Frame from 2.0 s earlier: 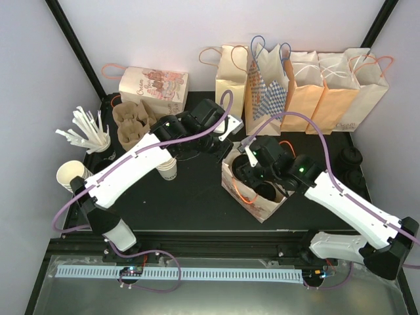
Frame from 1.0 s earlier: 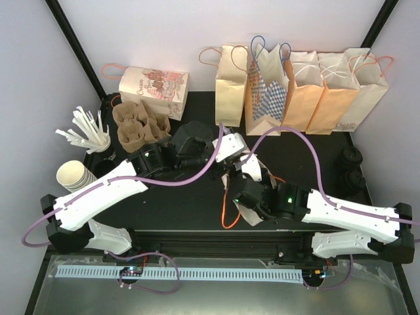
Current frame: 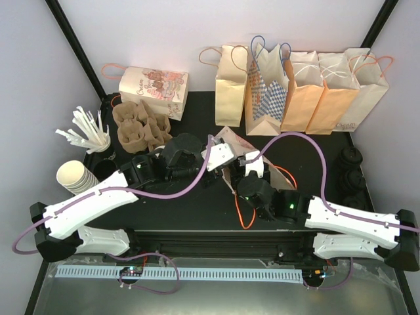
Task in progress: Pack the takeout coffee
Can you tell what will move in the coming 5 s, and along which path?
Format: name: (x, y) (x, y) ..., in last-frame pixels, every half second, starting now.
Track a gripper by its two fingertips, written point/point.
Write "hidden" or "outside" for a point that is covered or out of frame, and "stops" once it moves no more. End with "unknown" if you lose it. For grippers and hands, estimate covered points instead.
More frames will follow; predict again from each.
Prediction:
printed paper bag with orange handles: (253, 170) (247, 168) (241, 169) (237, 169) (231, 171) (225, 174) (221, 175) (218, 176) (217, 176) stops
coffee cup with black lid: (238, 167) (232, 167) (225, 168) (221, 169) (217, 172) (213, 175) (211, 176) hidden hidden hidden hidden
coffee cup with black lid: (262, 175) (255, 171) (248, 169) (245, 168) (241, 175) (237, 175) (233, 176) (229, 179) hidden hidden hidden
left gripper: (222, 173)/(224, 175) (213, 179)/(214, 181) (206, 181)/(207, 183) (203, 180)/(204, 182) (201, 176)/(202, 178) (196, 181)/(197, 183) (192, 185)/(193, 187) (188, 187)/(189, 189) stops
right gripper: (230, 171)/(247, 163) (224, 171)/(241, 163) (216, 172)/(233, 163) (211, 174)/(228, 163) (209, 178)/(225, 166) (205, 181)/(221, 168) (202, 182)/(218, 168) (199, 181)/(215, 168) (198, 181)/(213, 167) stops

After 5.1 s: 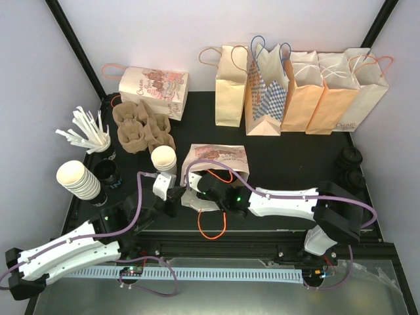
printed paper bag with orange handles: (215, 175) (213, 174) (216, 174) (219, 175) (225, 175) (233, 173) (233, 167) (230, 164) (230, 165) (230, 169) (230, 168)
coffee cup with black lid: hidden hidden hidden (229, 175) hidden hidden hidden hidden hidden (243, 175) (243, 175)
left gripper: (185, 188)/(186, 190) (182, 188)/(184, 190) (183, 186)/(185, 188) (185, 182)/(186, 184) (190, 174)/(191, 176) (198, 169)/(199, 171) (200, 156)/(201, 158) (200, 145)/(201, 147) (198, 149)/(199, 152) (197, 152)/(198, 155) (198, 156)/(199, 159)
right gripper: (197, 178)/(213, 165) (196, 178)/(211, 165) (196, 179)/(212, 165) (198, 180)/(213, 166) (205, 182)/(216, 166) (213, 182)/(222, 165) (214, 175)/(222, 159) (213, 172)/(221, 157) (213, 172)/(221, 157) (213, 172)/(222, 159) (215, 168)/(221, 157)

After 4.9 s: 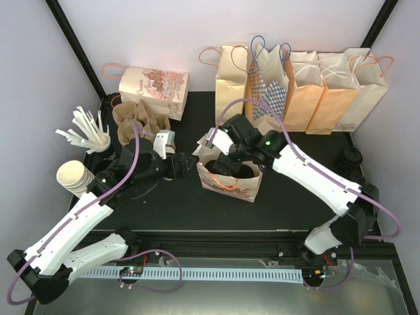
printed paper bag with orange handles: (230, 169) (231, 167) (231, 167) (232, 166) (232, 166) (232, 166) (232, 166) (236, 157) (239, 149) (241, 151) (236, 158)
coffee cup with black lid: (216, 170) (217, 169) (217, 169) (218, 167) (218, 167) (218, 167) hidden hidden (229, 143) (231, 147) (228, 153)
coffee cup with black lid: (243, 175) (243, 174) (243, 173) (243, 172) (243, 172) (243, 172) hidden hidden (241, 159) (241, 164) (234, 171)
left gripper: (198, 157)/(199, 159) (198, 152)/(199, 155) (197, 152)/(198, 154) (208, 175)/(208, 178) (222, 167)/(222, 170) (230, 158)/(230, 161) (228, 152)/(228, 155) (224, 134)/(224, 136) (220, 115)/(220, 117) (221, 113)/(222, 115) (226, 115)/(226, 118)
right gripper: (212, 169)/(222, 159) (233, 165)/(220, 148) (260, 162)/(246, 137) (248, 135)/(242, 122) (251, 131)/(246, 116) (251, 129)/(246, 114) (248, 121)/(246, 114) (250, 118)/(249, 113) (253, 116)/(252, 112) (257, 122)/(256, 114) (259, 135)/(259, 119)

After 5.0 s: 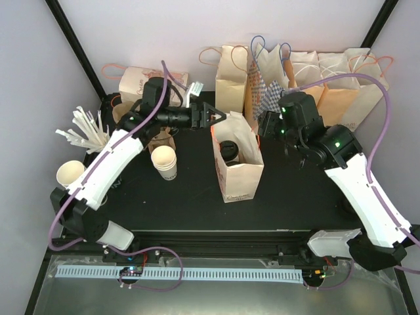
white wrapped straw: (94, 132) hidden hidden hidden hidden hidden (94, 122) (117, 81) (182, 101) (211, 121) (224, 138)
left gripper: (226, 115)/(226, 118) (166, 122)/(167, 129) (114, 128)/(117, 137) (101, 126)/(104, 135) (96, 125)/(99, 130) (96, 123)/(98, 125) (93, 109)/(95, 111) (99, 93)/(102, 95) (152, 107)/(154, 110) (185, 120)/(186, 123) (211, 122)/(211, 126)
right gripper: (259, 135)/(259, 119) (265, 155)/(263, 138) (269, 171)/(265, 155) (267, 167)/(260, 156) (261, 164)/(255, 156) (258, 163)/(254, 156) (256, 162)/(252, 156) (259, 163)/(255, 156) (287, 173)/(284, 156) (295, 178)/(293, 160) (295, 179)/(293, 161)

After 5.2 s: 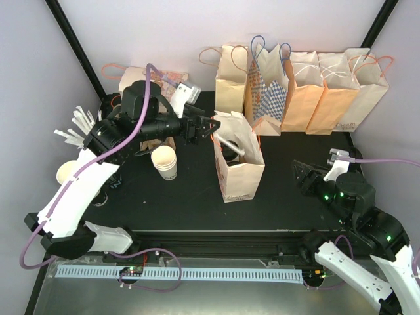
white wrapped straw: (228, 144) (231, 159) stops
white wrapped straw: (96, 131) hidden hidden hidden hidden hidden (100, 122) (175, 83) (226, 114) (226, 126) (216, 141)
left gripper: (220, 122)/(219, 127) (158, 107)/(156, 116) (112, 123)/(116, 133) (102, 125)/(105, 134) (100, 126)/(103, 131) (100, 124)/(101, 126) (97, 109)/(99, 111) (150, 97)/(151, 100) (195, 118)/(196, 121) (201, 124)/(201, 127) (206, 126)/(204, 131)

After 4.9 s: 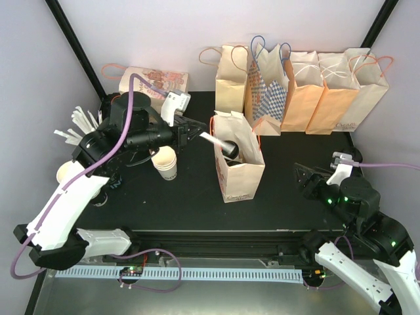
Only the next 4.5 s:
left gripper: (206, 125)/(204, 130) (207, 127)/(202, 136) (199, 134)/(192, 150) (150, 152)/(159, 173) (121, 151)/(145, 168) (110, 147)/(139, 158) (108, 148)/(139, 152) (111, 144)/(141, 147) (116, 144)/(146, 148) (121, 146)/(151, 151)
right gripper: (297, 182)/(295, 163) (293, 184)/(291, 165) (287, 187)/(284, 168) (282, 178)/(298, 165) (286, 162)/(316, 159) (289, 155)/(319, 155) (288, 153)/(318, 153) (286, 147)/(316, 148) (288, 142)/(318, 145) (289, 142)/(319, 145)

